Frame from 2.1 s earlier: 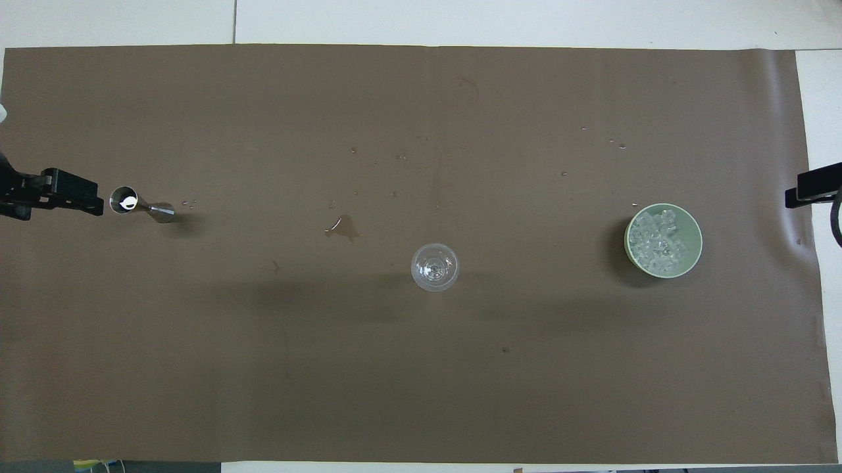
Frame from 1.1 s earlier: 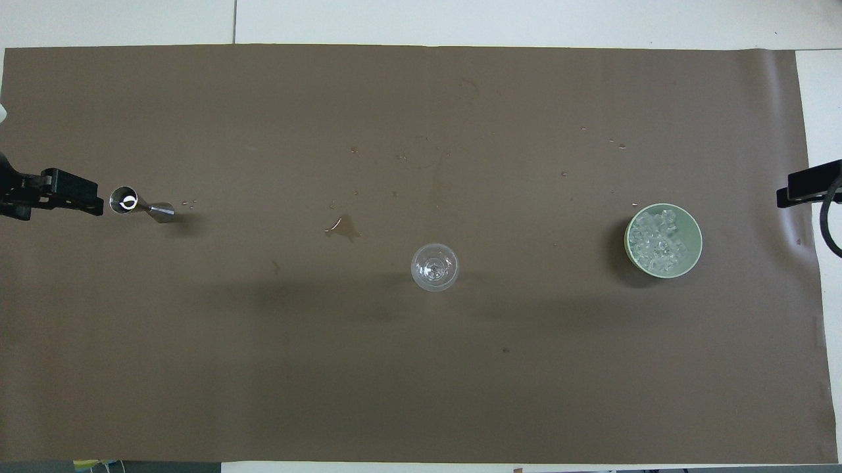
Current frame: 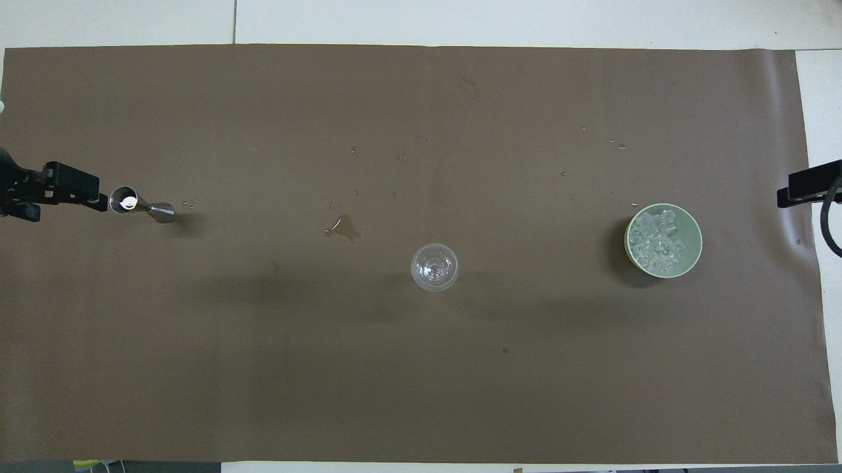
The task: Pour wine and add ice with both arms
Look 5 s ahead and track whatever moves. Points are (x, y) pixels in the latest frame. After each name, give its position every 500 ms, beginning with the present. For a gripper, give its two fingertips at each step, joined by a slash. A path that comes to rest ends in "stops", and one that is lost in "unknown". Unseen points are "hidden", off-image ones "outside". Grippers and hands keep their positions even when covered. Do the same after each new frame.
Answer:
robot's left gripper: (101, 203)/(36, 212) (102, 171)/(65, 219) (82, 151)/(73, 206) (105, 172)/(101, 218) (124, 173)/(121, 217) (134, 187)/(131, 233) (141, 189)/(144, 233) (143, 187)/(148, 230) (147, 189)/(151, 224) (152, 199)/(153, 210) (148, 204)/(147, 216)

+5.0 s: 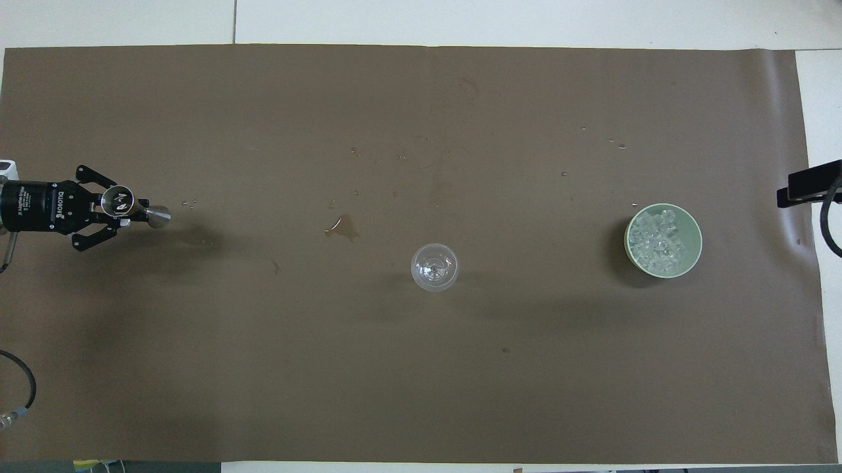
steel jigger: (133, 206) (201, 212) (301, 221) (392, 232) (401, 249) (411, 267) (410, 261) (413, 264) (413, 260) hidden hidden
robot's left gripper: (147, 204)/(147, 216) (205, 213)/(203, 226) (304, 215)/(302, 228) (386, 232)/(386, 246) (381, 241)/(380, 254) (390, 256)/(387, 269) (385, 248)/(382, 262) (388, 249)/(384, 262) (384, 240)/(380, 253) (392, 240)/(388, 253) (394, 245)/(390, 258)
robot's right gripper: outside/(785, 198) outside/(785, 198) outside/(788, 198) (833, 195)/(765, 193) (772, 220)/(713, 219) (718, 223)/(666, 225) (693, 221)/(646, 229) (688, 230)/(649, 238) (679, 237)/(646, 246) (676, 238)/(645, 247) (672, 240)/(645, 248)

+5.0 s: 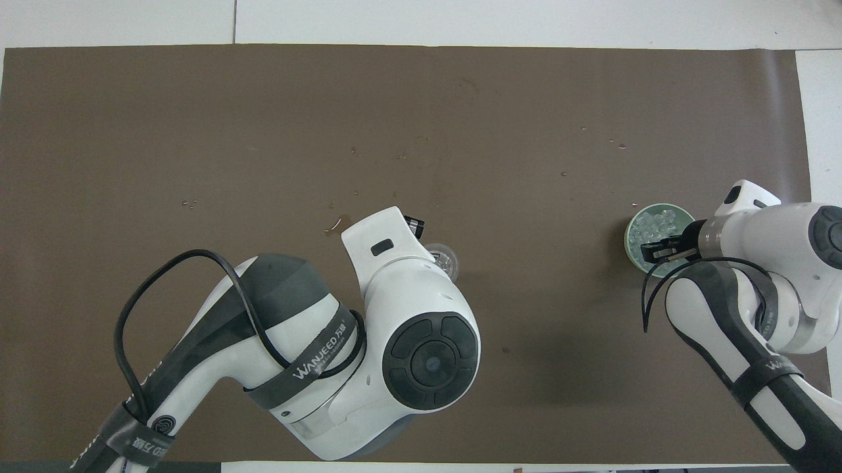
steel jigger: hidden (399, 251) (315, 221) (211, 203) (165, 200) (153, 196) (151, 207) (155, 216) stops
clear ice cube: (647, 252) (647, 252) (647, 252) (647, 252) (647, 252) (647, 252) (647, 252) (651, 250) (652, 234) hidden hidden
robot's left gripper: (394, 245)/(389, 258) (371, 233)/(368, 247) (291, 203)/(290, 218) (211, 200)/(212, 213) (175, 198)/(176, 210) (163, 195)/(164, 206) (164, 206)/(165, 217) (160, 205)/(163, 227) (108, 185)/(111, 234) (64, 171)/(41, 214) (98, 175)/(40, 197)
robot's right gripper: (672, 240)/(646, 248) (671, 241)/(645, 248) (668, 243)/(646, 250) (666, 245)/(647, 250) (665, 245)/(646, 251) (662, 247)/(649, 251) (662, 247)/(649, 251) (666, 243)/(653, 247) (680, 234)/(666, 238) (588, 215)/(570, 218) (469, 238)/(450, 240)

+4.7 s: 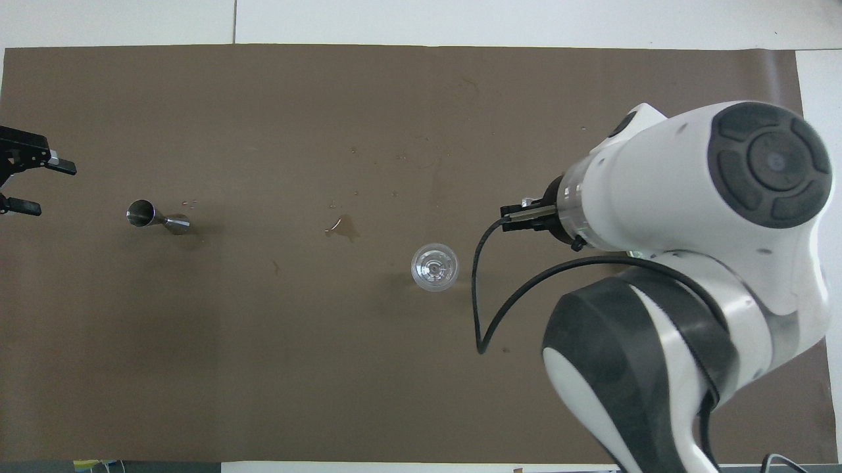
robot's left gripper: (71, 170)/(37, 208) (90, 181)/(29, 195) (56, 187)/outside (67, 189)/outside (77, 197)/(8, 198) (77, 199)/(8, 200) (80, 212)/(11, 212) (75, 212)/(3, 210) stops
robot's right gripper: (539, 217)/(521, 220) (454, 245)/(436, 247) (447, 250)/(430, 252) (444, 270)/(427, 272) (453, 275)/(422, 278) (483, 252)/(434, 254) (610, 197)/(542, 199) (658, 198)/(587, 198) (821, 223)/(749, 209) outside/(802, 215) outside/(798, 221)

